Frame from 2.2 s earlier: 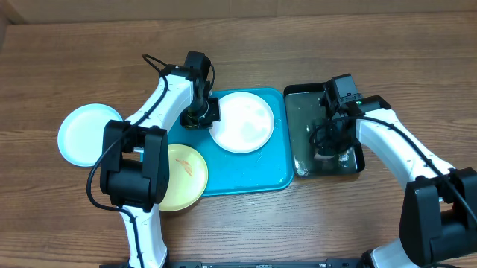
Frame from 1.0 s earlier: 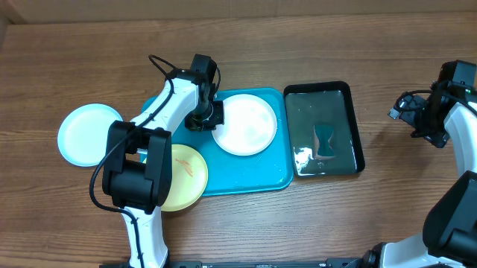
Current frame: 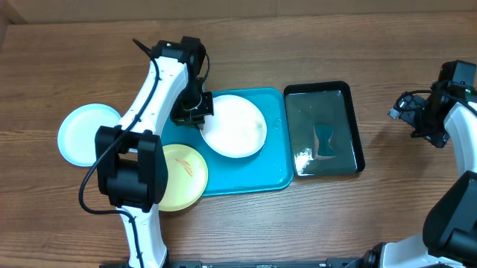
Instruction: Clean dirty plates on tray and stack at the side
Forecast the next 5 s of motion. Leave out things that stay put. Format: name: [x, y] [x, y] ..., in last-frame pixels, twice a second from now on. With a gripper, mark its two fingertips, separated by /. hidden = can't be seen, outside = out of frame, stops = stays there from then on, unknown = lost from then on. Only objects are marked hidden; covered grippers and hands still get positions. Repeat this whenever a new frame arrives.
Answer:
white plate: [233, 126] [236, 132] [271, 78] [297, 74] [323, 69] [310, 70] [272, 74] [233, 79] [188, 95] [140, 114] [92, 132]
left gripper: [212, 114]/[202, 125] [212, 116]/[203, 130] [243, 77]/[236, 85] [272, 75]/[265, 85] [301, 72]/[295, 85] [287, 75]/[281, 88] [244, 81]/[238, 91] [200, 87]/[195, 94] [156, 101]/[151, 109] [111, 118]/[107, 128] [66, 134]/[63, 147]

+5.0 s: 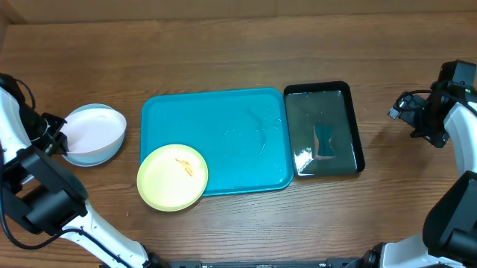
yellow plate: [172, 177] [172, 177] [172, 177] [172, 177] [172, 177] [172, 177] [173, 176] [182, 167] [223, 141] [228, 132] [227, 129]
left gripper: [66, 134]/[63, 147] [92, 137]/[90, 152] [118, 139]/[116, 158] [142, 145]/[139, 165] [146, 168]/[140, 182] [151, 181]/[142, 191] [153, 182]/[143, 192] [162, 176]/[155, 187] [197, 149]/[190, 156] [204, 141]/[197, 149] [205, 140]/[197, 147]

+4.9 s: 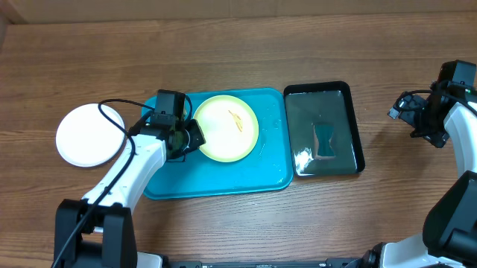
right gripper: [391, 114]/[414, 135] [376, 117]/[399, 137] [334, 132]/[359, 143] [318, 137]/[344, 142] [317, 141]/[336, 144] [316, 141]/[334, 143] [316, 141]/[332, 143] [316, 141]/[331, 143] [316, 141]/[331, 143] [316, 141]/[331, 143] [317, 137]/[332, 139]

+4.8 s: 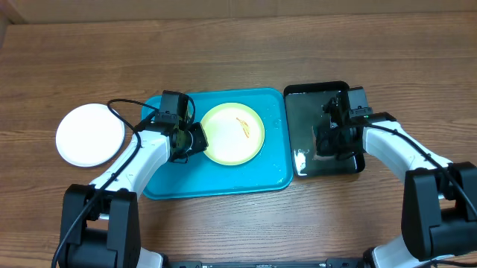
green sponge: [323, 141] [326, 132] [327, 130] [328, 129] [328, 131] [330, 124] [330, 125] [323, 130] [296, 115] [265, 127] [246, 134]
right gripper: [316, 141]/[331, 143] [319, 132]/[333, 134] [321, 129]/[335, 131] [322, 128]/[336, 131] [321, 131]/[335, 133] [323, 123]/[337, 125] [323, 124]/[338, 126] [317, 128]/[330, 132] [294, 111]/[304, 121] [261, 125]/[271, 131] [241, 132]/[251, 137]

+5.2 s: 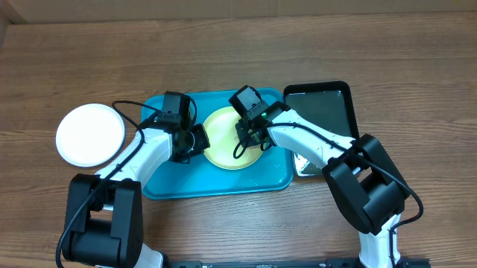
green sponge: [246, 134] [227, 141] [238, 115] [243, 122] [242, 132] [224, 144] [254, 125] [310, 131] [325, 137] stops
right gripper: [241, 132]/[251, 137] [224, 135]/[233, 147] [238, 109]/[244, 123] [241, 116]/[248, 129] [238, 126]/[246, 138] [221, 139]/[230, 150] [250, 120]/[259, 131] [304, 130]/[317, 132] [318, 137]/[332, 137] [318, 138]/[336, 138] [339, 121]/[366, 126]

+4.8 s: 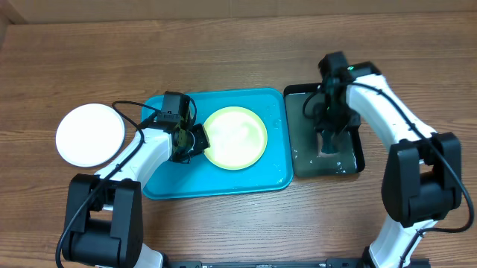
yellow plate: [234, 138] [234, 138] [232, 139] [230, 133] [237, 102] [270, 90] [289, 80] [311, 55] [330, 45] [340, 42] [341, 43]
left gripper: [209, 144]/[203, 150] [209, 144]/[203, 150] [209, 146]/[202, 152] [208, 136]/[200, 142] [214, 108]/[207, 114] [248, 103]/[240, 107] [272, 95]/[264, 100] [286, 63]/[280, 74] [304, 44]/[296, 61] [316, 36]/[306, 56] [317, 37]/[307, 57]
right gripper: [317, 129]/[344, 129] [372, 109]/[397, 123] [399, 114]/[423, 130] [408, 116]/[432, 132] [408, 116]/[432, 132] [408, 116]/[432, 132] [408, 116]/[432, 132] [408, 116]/[432, 132] [408, 116]/[432, 132] [408, 114]/[432, 130] [409, 112]/[432, 128]

